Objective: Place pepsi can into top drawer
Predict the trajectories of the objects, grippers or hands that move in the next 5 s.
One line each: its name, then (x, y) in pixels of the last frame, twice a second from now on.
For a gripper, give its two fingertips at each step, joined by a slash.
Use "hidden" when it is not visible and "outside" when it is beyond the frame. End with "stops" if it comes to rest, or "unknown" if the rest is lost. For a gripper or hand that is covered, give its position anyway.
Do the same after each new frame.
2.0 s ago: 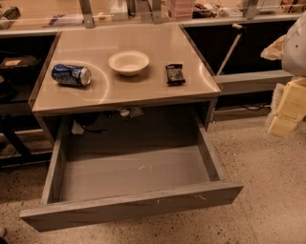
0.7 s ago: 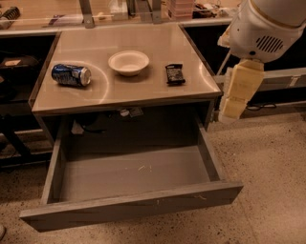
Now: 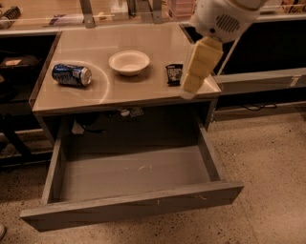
robot gripper with yellow fingers: (186, 97)/(186, 72) (151, 64)/(153, 44) (134, 50)/(136, 32) (124, 46)/(126, 29) (107, 52)/(109, 34) (90, 58)/(92, 40) (85, 60)/(87, 42) (76, 71)/(78, 53) (70, 76)/(72, 58) (65, 79)/(68, 61) (60, 81)/(63, 63)

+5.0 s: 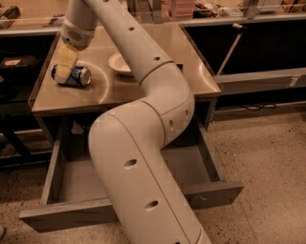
blue pepsi can: (71, 75) (71, 75) (71, 75) (71, 75) (71, 75) (70, 76) (68, 78) (70, 76) (73, 72) (82, 71) (89, 73)
robot gripper with yellow fingers: (60, 81)/(63, 63) (60, 85)/(63, 66) (59, 88)/(63, 69) (63, 89)/(66, 70) (66, 90)/(70, 71) (68, 88)/(70, 73) (69, 87)/(71, 75) (70, 85)/(72, 73) (74, 81)/(76, 69) (82, 80)/(84, 68) (89, 83)/(91, 71)

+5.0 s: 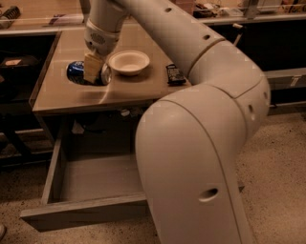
blue pepsi can: (89, 73) (90, 81) (91, 89) (94, 100) (97, 115) (99, 126) (105, 133) (115, 146) (118, 150) (120, 151) (124, 149)
robot gripper with yellow fingers: (89, 83)/(91, 71) (90, 91)/(93, 78) (91, 98)/(94, 86) (93, 110)/(96, 97) (95, 124)/(98, 111) (97, 135)/(101, 121) (101, 142)/(107, 130) (110, 155)/(117, 143) (113, 159)/(120, 147) (115, 160)/(122, 148) (118, 158)/(126, 147)

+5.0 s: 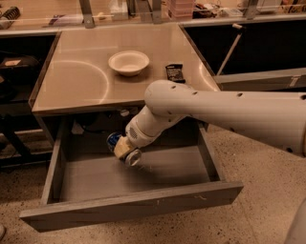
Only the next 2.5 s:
blue pepsi can: (124, 149) (127, 152) (131, 153) (133, 153) (132, 154) (131, 154)
robot gripper with yellow fingers: (118, 158)/(126, 147) (121, 161)/(130, 150) (125, 161)/(134, 151) (126, 160)/(136, 150) (124, 161)/(138, 149) (122, 161)/(139, 149)

